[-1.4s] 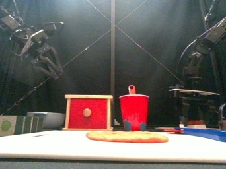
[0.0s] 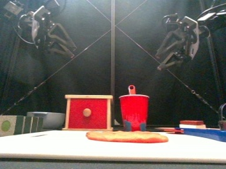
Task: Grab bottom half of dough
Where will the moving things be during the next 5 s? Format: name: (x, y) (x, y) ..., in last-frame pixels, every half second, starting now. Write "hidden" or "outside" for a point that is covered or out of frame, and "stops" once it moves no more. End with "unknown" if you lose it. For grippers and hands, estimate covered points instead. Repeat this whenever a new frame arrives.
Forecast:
orange dough half: (127, 137) (127, 137) (127, 137) (127, 137) (127, 137) (127, 137) (126, 137) (124, 137) (122, 136) stops
robot's right gripper: (165, 56) (166, 59) (166, 60) (181, 56) (180, 74) (184, 105) (167, 113) (151, 113) (143, 114) (146, 115) (150, 120)

